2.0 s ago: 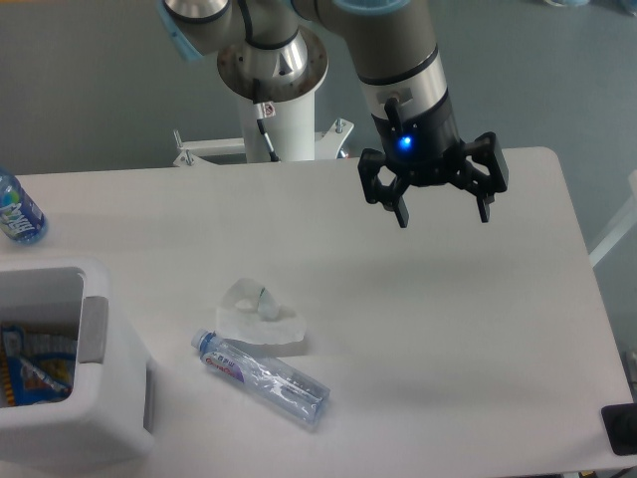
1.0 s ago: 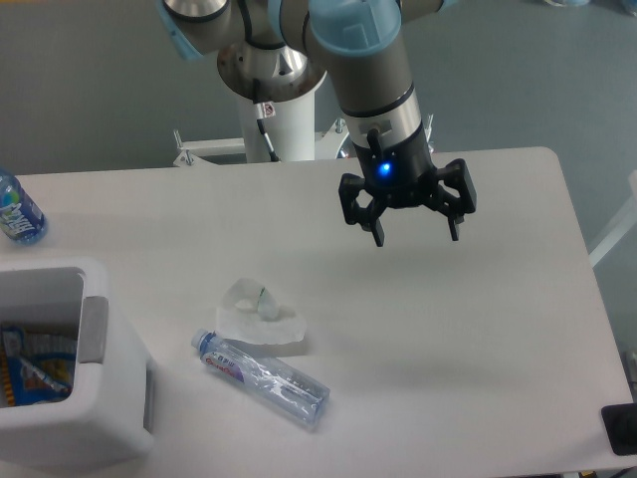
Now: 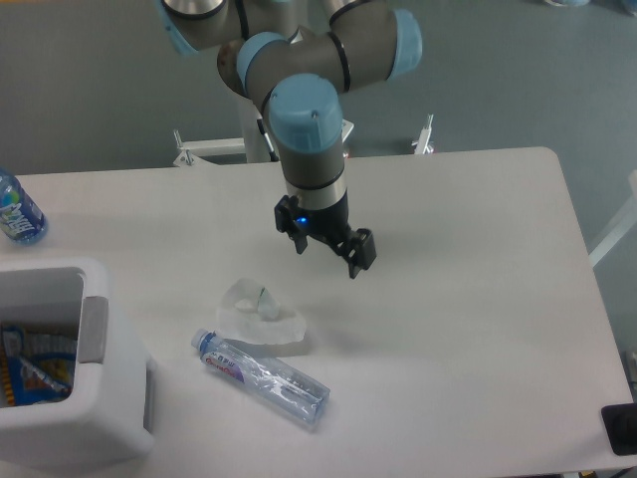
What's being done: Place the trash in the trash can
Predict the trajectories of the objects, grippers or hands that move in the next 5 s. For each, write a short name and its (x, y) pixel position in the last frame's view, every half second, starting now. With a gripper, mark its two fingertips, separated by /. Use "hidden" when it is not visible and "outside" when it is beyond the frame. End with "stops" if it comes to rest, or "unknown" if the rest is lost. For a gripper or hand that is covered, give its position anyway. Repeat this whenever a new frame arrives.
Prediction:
crumpled white plastic wrapper: (260, 316) (260, 316) (260, 316) (277, 317) (292, 316) (295, 302) (279, 297) (167, 306) (42, 327) hidden hidden
gripper: (356, 269)/(306, 249) (311, 307)/(283, 268) (278, 315)/(255, 274) (265, 314)/(259, 305) (272, 302)/(272, 302) (262, 289)/(262, 289) (264, 298)/(264, 298) (127, 305)/(127, 305) outside (7, 326)/outside (183, 347)/(92, 341)

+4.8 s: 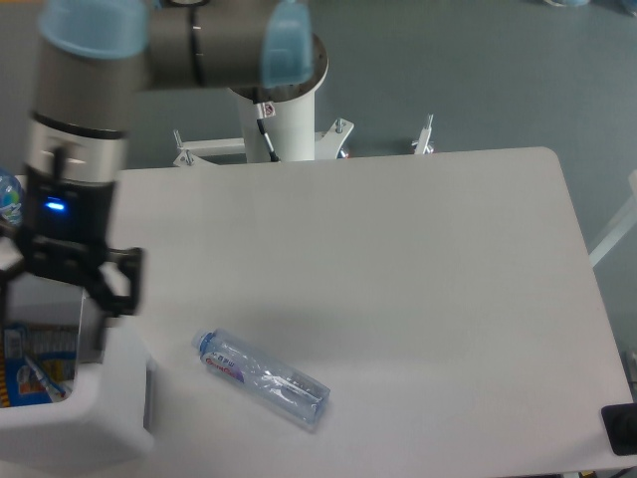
gripper: (100, 340)/(6, 322) (310, 347)/(227, 354) (376, 339)/(305, 359) (382, 355)/(325, 383) (357, 373)/(304, 397) (362, 366)/(313, 398) (362, 362)/(320, 400) (347, 376)/(306, 414) (328, 382)/(287, 418) (328, 385)/(290, 418) (324, 389)/(294, 415)

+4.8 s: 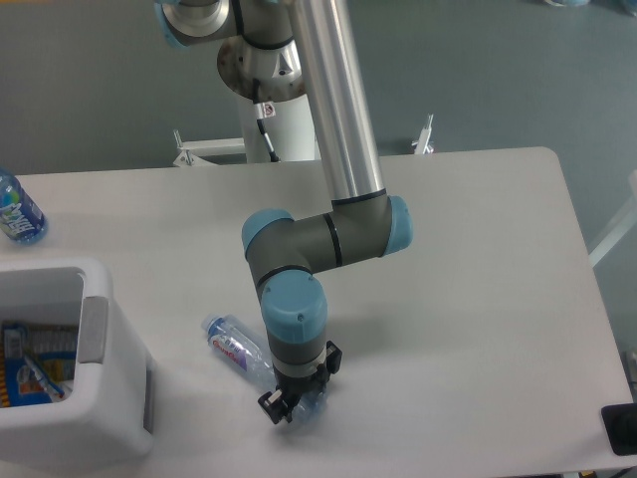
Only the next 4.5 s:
clear plastic water bottle: (265, 368) (272, 369) (280, 370) (315, 380) (305, 358) (216, 328) (99, 314) (27, 311) (42, 331) (57, 351)
gripper: (325, 388)/(293, 416) (323, 388)/(295, 413) (325, 386)/(296, 411) (383, 386)/(347, 416) (382, 356)/(333, 382) (275, 300)/(210, 316) (113, 294)/(35, 301) (59, 318)/outside (71, 316)/outside (282, 302)/(192, 332)

